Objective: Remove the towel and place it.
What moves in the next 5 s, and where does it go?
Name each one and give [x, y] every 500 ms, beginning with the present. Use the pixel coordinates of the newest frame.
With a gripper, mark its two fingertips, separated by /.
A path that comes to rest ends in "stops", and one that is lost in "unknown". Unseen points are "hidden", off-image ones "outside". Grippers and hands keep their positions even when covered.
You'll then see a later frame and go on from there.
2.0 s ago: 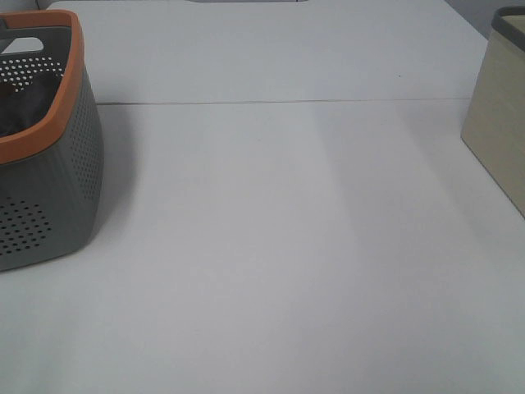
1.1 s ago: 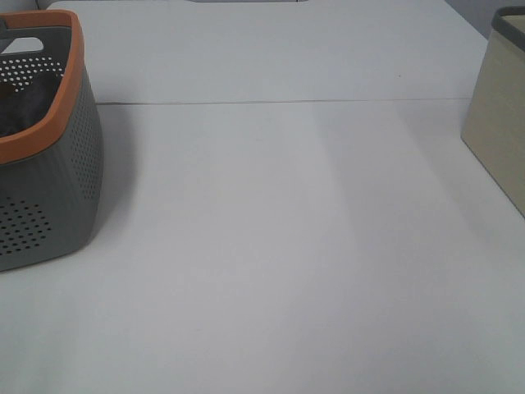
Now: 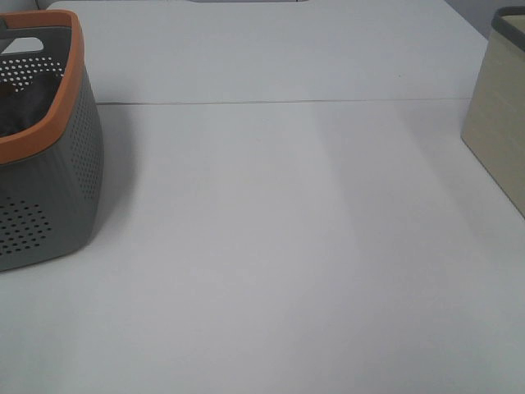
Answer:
left gripper: outside outside outside outside outside outside outside [0, 123]/[11, 117] [1, 125]/[11, 120] [2, 130]/[10, 126] [3, 134]/[9, 132]

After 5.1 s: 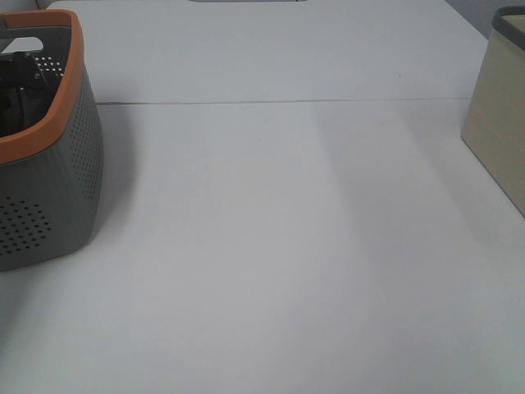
dark grey towel: [27, 107] [24, 105] [19, 103] [20, 90] [29, 58] [83, 36] [189, 39] [287, 53] [318, 75] [351, 84] [332, 84]
right gripper: outside outside outside outside outside outside outside [418, 53]/[421, 45] [387, 66]/[391, 59] [368, 86]/[375, 77] [337, 118]/[350, 109]

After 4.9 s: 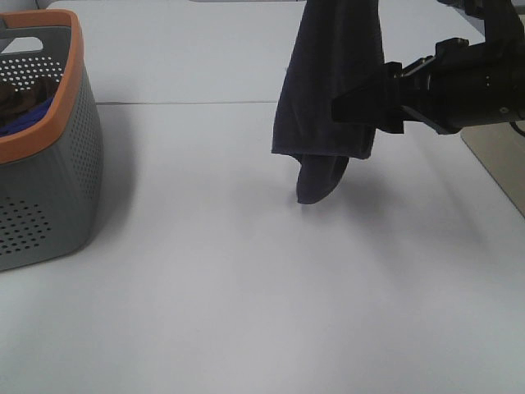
dark grey towel: [331, 84] [334, 84] [353, 95] [377, 93] [379, 76] [339, 72] [310, 53] [299, 56] [303, 92] [310, 127] [314, 146]
left gripper: outside outside outside outside outside outside outside [229, 25]/[234, 22] [222, 80]/[227, 78] [213, 138]/[219, 137] [205, 168]/[212, 167]
right gripper: [332, 111]/[346, 102] [348, 136]/[360, 129] [385, 133]/[391, 127] [410, 130]/[413, 123] outside outside outside [381, 11]/[386, 12] [394, 54]/[399, 56] [410, 112]/[416, 114] [422, 161]/[429, 162]

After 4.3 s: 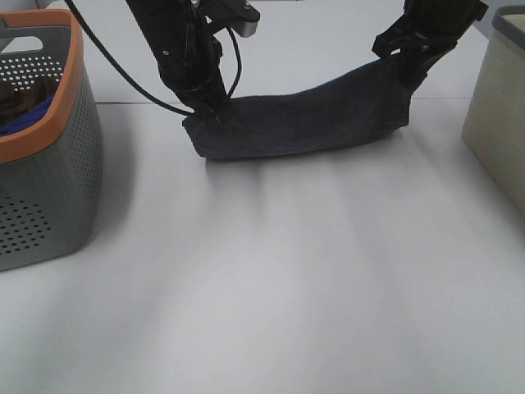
dark grey towel: [308, 118] [312, 137] [316, 156] [320, 175] [321, 194] [319, 200] [317, 204] stops
left gripper: [217, 124]/[222, 122] [209, 154]/[215, 153] [201, 184]/[208, 183] [194, 213]/[201, 212] [195, 215]/[202, 214] [191, 222]/[204, 229] [187, 229]/[206, 245] [192, 105]/[239, 124] outside outside outside
right gripper: [404, 89]/[410, 91] [416, 138]/[423, 139] [428, 187]/[436, 187] [439, 235]/[449, 233] [423, 256]/[460, 243] [418, 240]/[463, 226] [414, 217]/[465, 205] [416, 84]/[481, 83] outside outside outside

